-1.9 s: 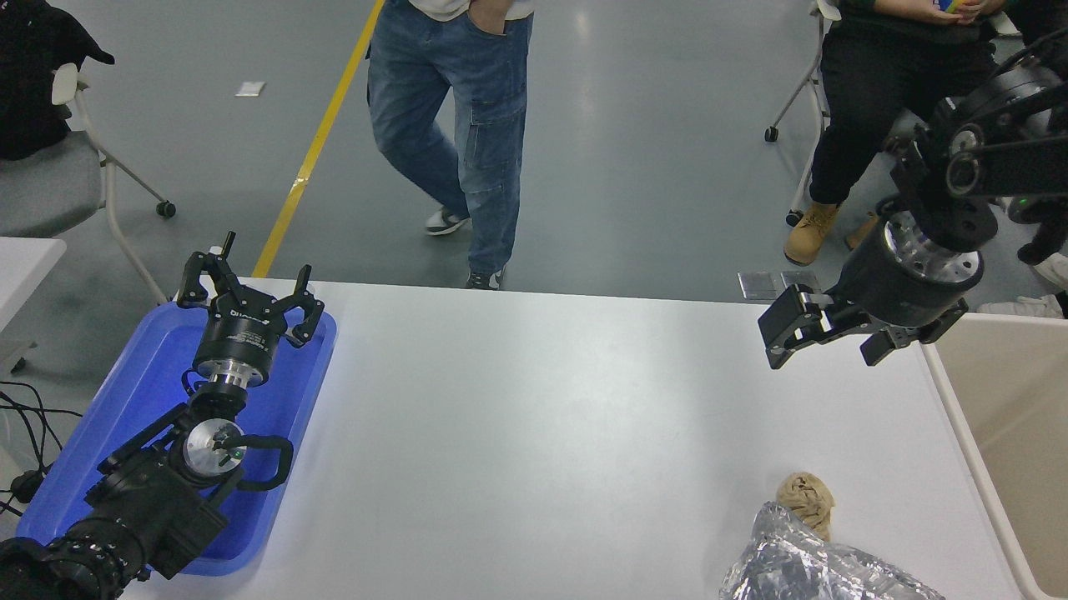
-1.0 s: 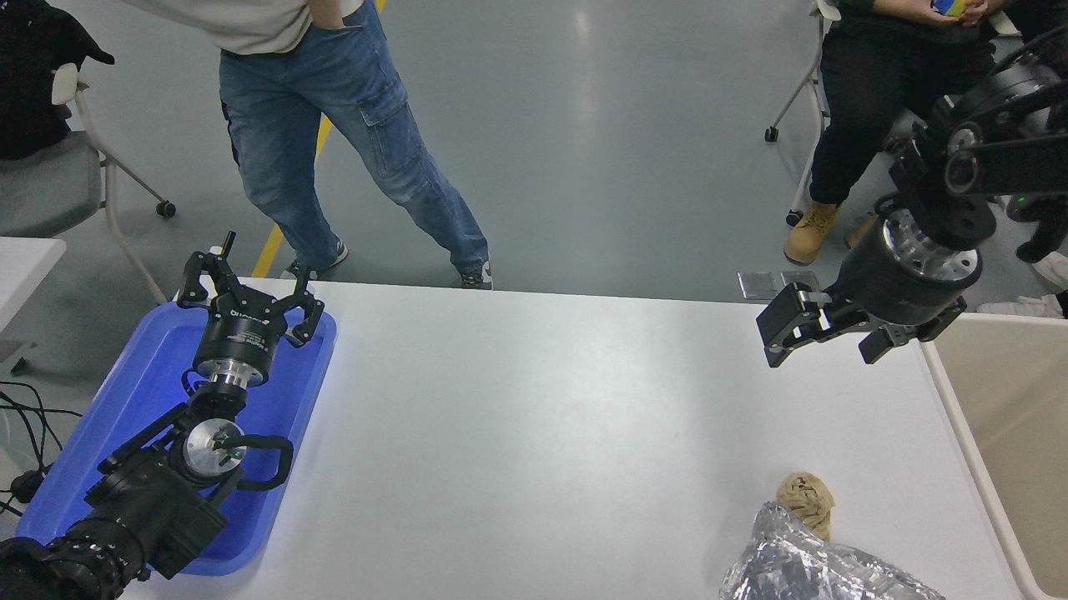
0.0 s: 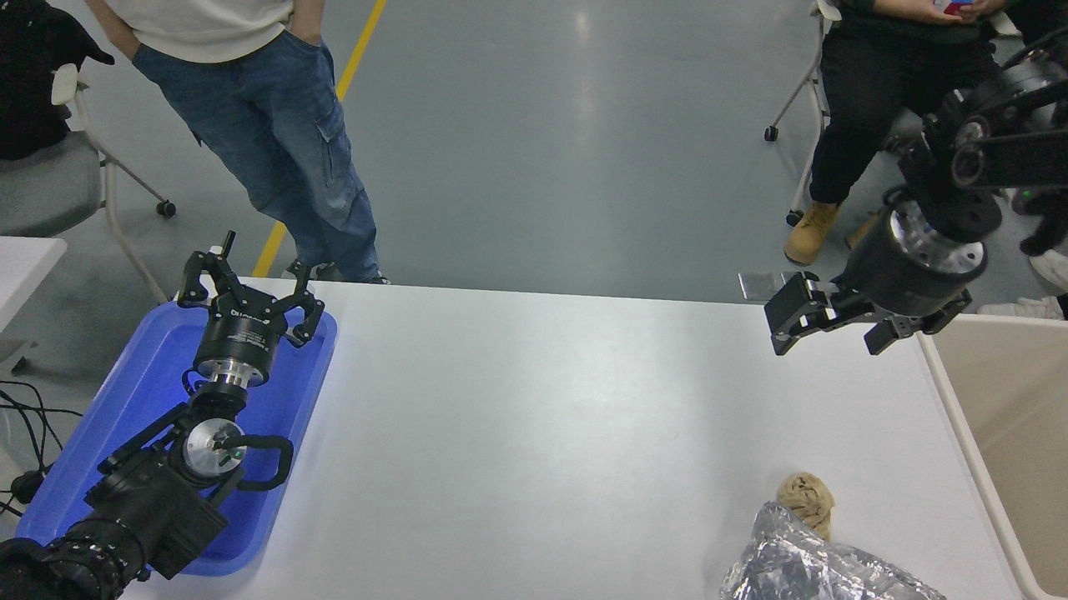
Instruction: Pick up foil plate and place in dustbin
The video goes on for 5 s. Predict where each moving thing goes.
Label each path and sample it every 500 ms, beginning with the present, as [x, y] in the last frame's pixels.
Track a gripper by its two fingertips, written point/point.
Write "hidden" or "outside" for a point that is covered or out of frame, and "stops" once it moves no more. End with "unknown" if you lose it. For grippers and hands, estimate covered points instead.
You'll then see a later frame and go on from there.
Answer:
crumpled foil plate: [828, 583] [828, 583] [828, 583] [828, 583] [828, 583] [828, 583] [828, 583] [831, 585] [848, 591] [874, 596] [887, 547]
robot's right gripper: [781, 345]/[867, 345] [843, 340]/[929, 356] [942, 412]/[1035, 431] [959, 515]/[1054, 535] [952, 590]/outside outside outside outside outside outside [969, 585]/[969, 585]

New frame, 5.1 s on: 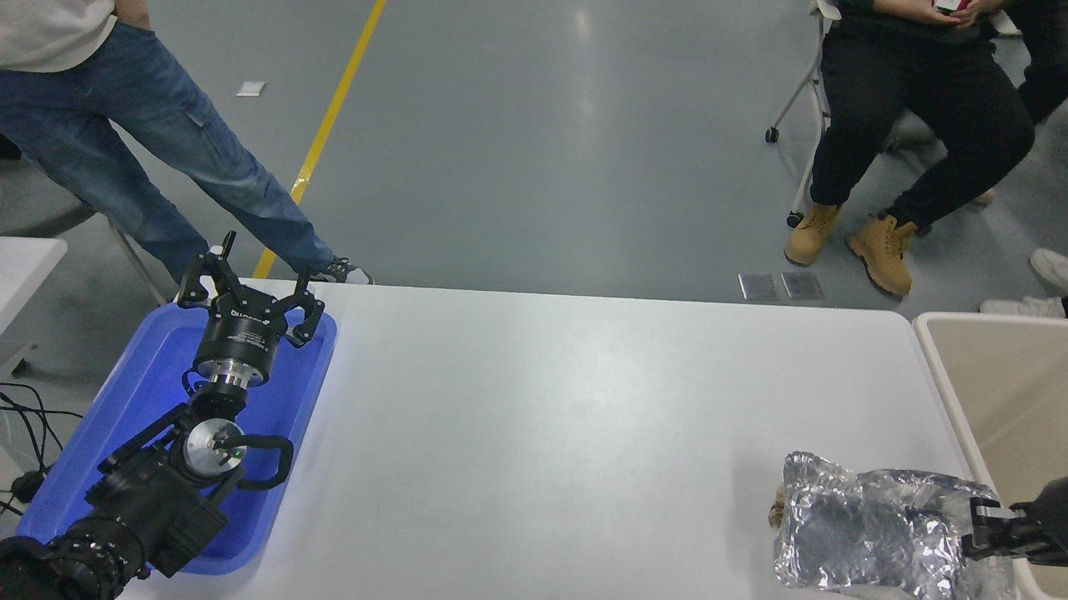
crumpled foil plate: [889, 532] [891, 444] [852, 365] [817, 309] [810, 281] [876, 241] [992, 272] [1057, 314] [1063, 352] [1066, 394] [1065, 402]
robot's right gripper: [970, 560]/[970, 560] [963, 453]/[963, 453] [927, 347]/[927, 347] [890, 281]/[890, 281] [889, 252]/[889, 252] [949, 225]/[949, 225] outside outside outside outside outside

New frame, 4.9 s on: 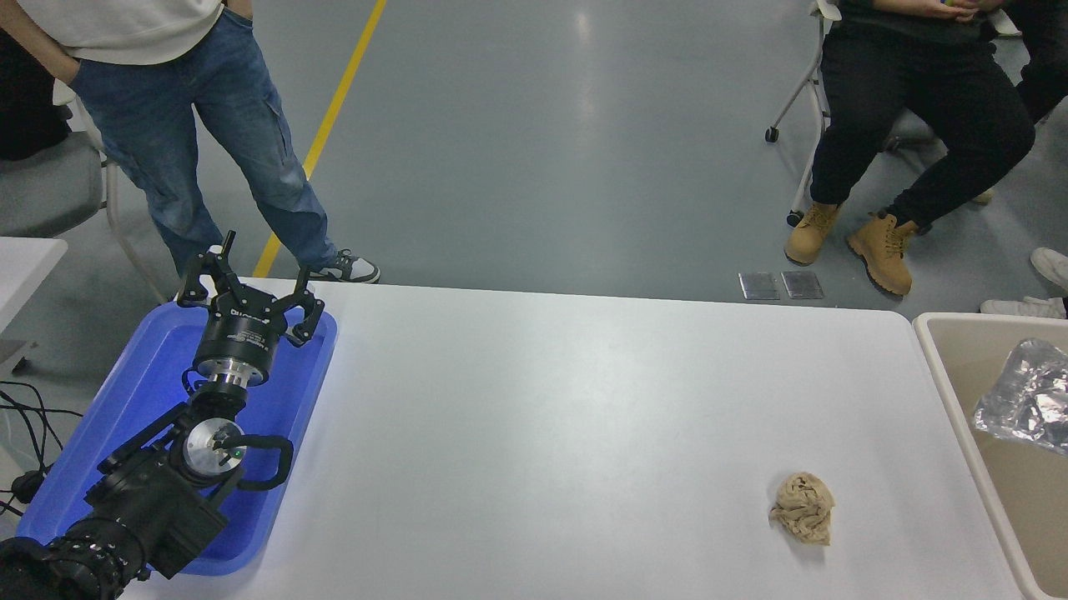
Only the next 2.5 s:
robot's right gripper: outside outside [1034, 222]/outside [908, 182]/[988, 198] [827, 216]/[910, 221] [806, 263]/[896, 261]

